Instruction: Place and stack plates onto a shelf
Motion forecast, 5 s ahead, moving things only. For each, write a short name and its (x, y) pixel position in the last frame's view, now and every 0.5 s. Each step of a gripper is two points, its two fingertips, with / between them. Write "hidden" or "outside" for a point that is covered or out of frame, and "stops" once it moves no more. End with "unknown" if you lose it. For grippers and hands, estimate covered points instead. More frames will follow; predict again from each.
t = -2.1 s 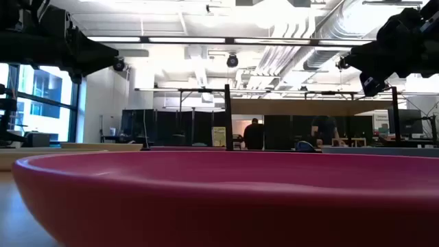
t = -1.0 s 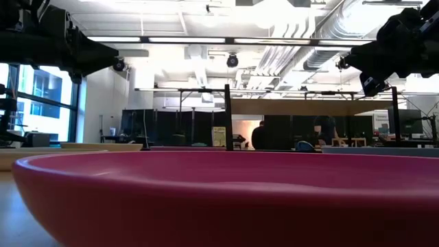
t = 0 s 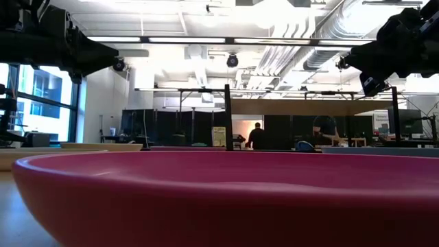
robot's left gripper: (118, 60)/(118, 53) (118, 60)/(118, 53) (117, 49)/(117, 41) (116, 42)/(115, 31) (116, 43)/(115, 32) (115, 45)/(115, 33) (115, 45)/(115, 34) (114, 39)/(112, 26) (113, 3)/outside outside (141, 13)/(142, 0)
robot's right gripper: (352, 54)/(347, 60) (352, 54)/(347, 60) (352, 54)/(347, 60) (351, 54)/(346, 60) (351, 32)/(346, 38) (348, 32)/(343, 37) (345, 38)/(340, 46) outside/(355, 0) outside outside/(350, 1) outside/(354, 18)

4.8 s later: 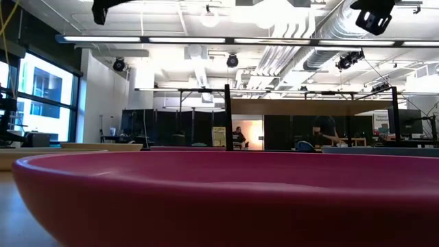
blue plate: (394, 158) (394, 158) (394, 158) (394, 158) (394, 158) (394, 158) (394, 158) (396, 159) (396, 147) (392, 120) (383, 80)
robot's left gripper: outside (139, 25)/(140, 13) (137, 24)/(137, 12) (132, 33)/(132, 21) stops
robot's right gripper: outside/(354, 7) (362, 6)/(356, 31) (370, 32)/(370, 55) (370, 87)/(374, 102) (376, 132)/(381, 138) (372, 152)/(379, 154) (375, 162)/(381, 163) (378, 162)/(380, 163) (382, 144)/(382, 144) (376, 94)/(376, 95) (364, 44)/(364, 44)

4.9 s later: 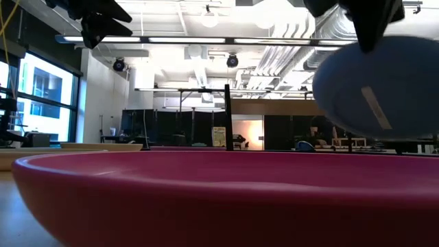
blue plate: (385, 88) (374, 48) (318, 33) (324, 49) (331, 65) (338, 81) (338, 87) (338, 88) (340, 89) stops
robot's right gripper: (368, 52)/(368, 52) (353, 14)/(353, 14) outside (296, 20)/(296, 20) (314, 50)/(314, 50) (335, 74)/(335, 74) (332, 80)/(332, 80) (334, 83)/(334, 83) (335, 84)/(335, 83) (331, 85)/(332, 84) (327, 78)/(328, 78)

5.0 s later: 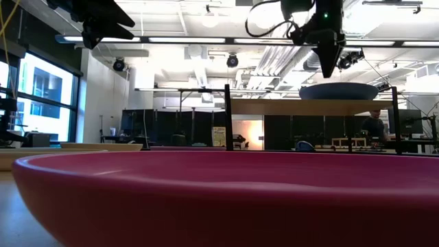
robot's left gripper: (134, 36)/(134, 25) (135, 36)/(136, 25) (135, 36)/(136, 25) (135, 36)/(136, 25) (135, 36)/(136, 25) (135, 36)/(136, 25) (135, 34)/(135, 23) (132, 51)/(131, 37) (126, 98)/(130, 93) (112, 127)/(117, 127) (105, 141)/(110, 142)
robot's right gripper: (327, 78)/(328, 78) (316, 63)/(318, 64) (326, 80)/(328, 79) (324, 86)/(326, 85) (318, 86)/(320, 86) (318, 85)/(320, 85) (302, 63)/(304, 65) (303, 45)/(305, 48) (304, 27)/(308, 31) (302, 23)/(305, 27) (300, 23)/(304, 27)

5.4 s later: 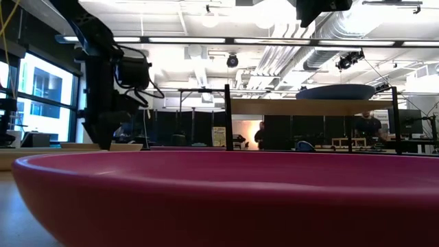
beige plate: (102, 150) (99, 149) (96, 148) (107, 130) (132, 92) (149, 66) (170, 50) (194, 40) (219, 29) (219, 31) (219, 34)
robot's left gripper: (101, 151)/(105, 154) (101, 156)/(103, 157) (101, 152)/(101, 152) (111, 124)/(111, 124) (122, 83)/(122, 83) (122, 52)/(122, 52) (133, 55)/(133, 55) (168, 37)/(168, 37) (174, 38)/(174, 38) stops
robot's right gripper: (300, 22)/(304, 27) (300, 22)/(304, 27) (300, 22)/(304, 27) (295, 27)/(299, 31) (286, 37)/(291, 40) (280, 38)/(286, 42) (253, 23)/(262, 32) (253, 23)/(262, 32) (257, 28)/(265, 37) (258, 39)/(260, 41) (258, 39)/(258, 39)

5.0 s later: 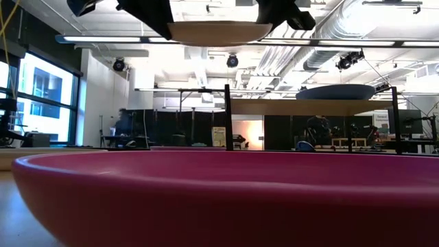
beige plate: (219, 34) (219, 39) (243, 40) (268, 42) (284, 49) (299, 57) (310, 57) (320, 54) (330, 51) (329, 57) (328, 78)
robot's left gripper: (176, 38)/(174, 39) (174, 48)/(166, 52) (184, 17)/(177, 21) (180, 22)/(176, 25) (173, 39)/(171, 42) (171, 47)/(170, 51) (149, 50)/(148, 54) (133, 22)/(133, 24) (127, 15)/(127, 15) stops
robot's right gripper: (258, 39)/(258, 39) (261, 41)/(261, 41) (277, 47)/(277, 47) (300, 39)/(300, 39) (313, 48)/(313, 48) (326, 56)/(327, 56) (339, 61)/(339, 61) (344, 62)/(344, 62) (362, 43)/(362, 43) (361, 55)/(361, 55) (362, 80)/(362, 80)

